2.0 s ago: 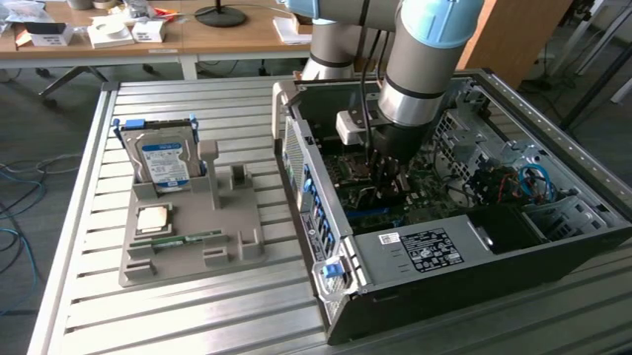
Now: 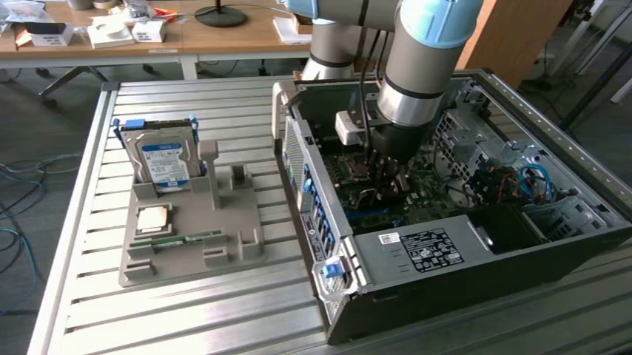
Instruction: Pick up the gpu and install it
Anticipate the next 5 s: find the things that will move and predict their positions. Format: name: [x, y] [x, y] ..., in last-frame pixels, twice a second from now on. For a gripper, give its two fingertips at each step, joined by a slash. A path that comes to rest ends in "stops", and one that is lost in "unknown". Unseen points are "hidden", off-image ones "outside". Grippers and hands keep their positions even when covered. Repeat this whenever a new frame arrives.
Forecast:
gripper: [372, 192]/[378, 203] [373, 191]/[378, 202] [375, 186]/[380, 197] [376, 181]/[382, 192] [378, 176]/[384, 187] [380, 170]/[386, 181] [382, 165]/[388, 176] [383, 161]/[389, 172] stops

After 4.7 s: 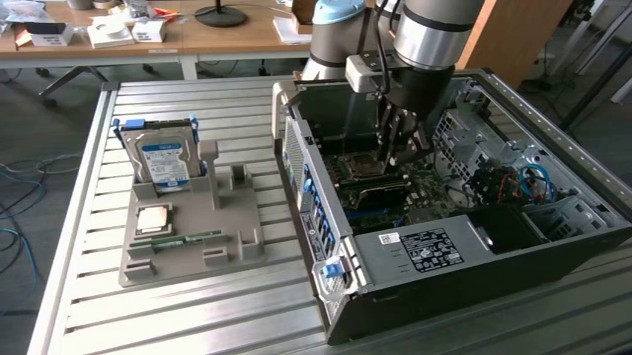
gripper: [383, 160]/[389, 171] [384, 162]/[388, 170] [386, 166]/[386, 166] [386, 166]/[386, 166] [386, 167]/[386, 167] [385, 170]/[385, 170] [384, 173]/[384, 173] [383, 176]/[383, 176] [382, 178]/[382, 178] stops

